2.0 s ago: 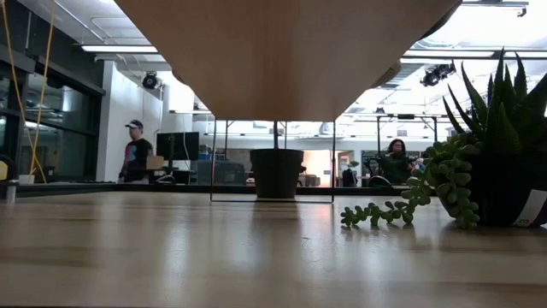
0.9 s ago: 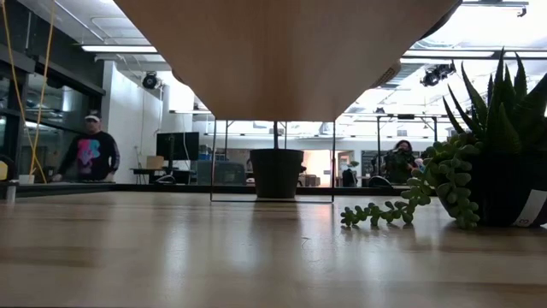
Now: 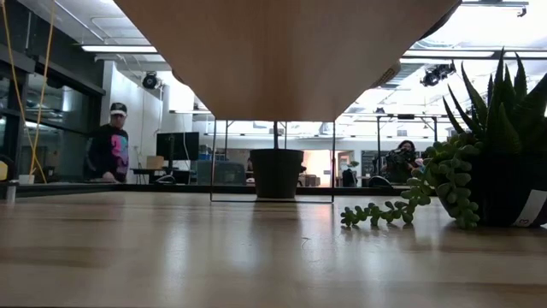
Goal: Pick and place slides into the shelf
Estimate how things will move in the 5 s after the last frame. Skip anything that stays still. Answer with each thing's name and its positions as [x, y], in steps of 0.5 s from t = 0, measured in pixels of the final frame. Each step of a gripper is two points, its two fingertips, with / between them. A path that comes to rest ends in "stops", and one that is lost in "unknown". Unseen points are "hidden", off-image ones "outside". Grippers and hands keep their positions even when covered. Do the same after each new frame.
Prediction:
right gripper: outside outside outside [363, 30]/[363, 38] [361, 42]/[361, 50] [358, 53]/[358, 61] [352, 62]/[352, 69] [354, 71]/[354, 79] [356, 79]/[356, 86] [355, 82]/[355, 89] [351, 83]/[351, 91]

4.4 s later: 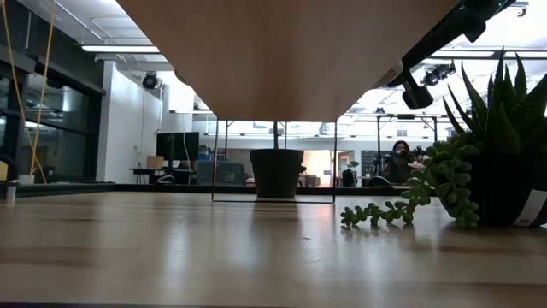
right gripper: [356, 81]/[356, 89] [352, 83]/[352, 91] [348, 85]/[348, 93] [348, 84]/[348, 94] [347, 79]/[349, 96] [352, 67]/[354, 91] [366, 46]/[369, 72] [380, 26]/[383, 53] outside outside outside

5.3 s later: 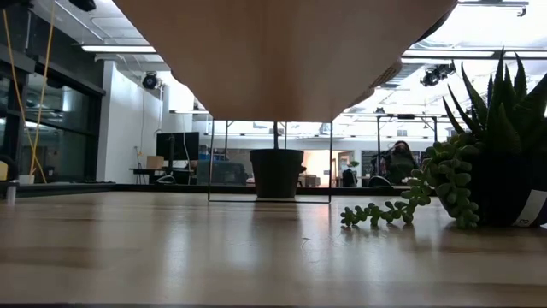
left gripper: outside outside [115, 4]/[109, 36] [132, 61]/[116, 81] stops
right gripper: outside outside outside outside outside outside outside outside [427, 49]/[445, 70] [423, 65]/[439, 75] [418, 82]/[433, 81]

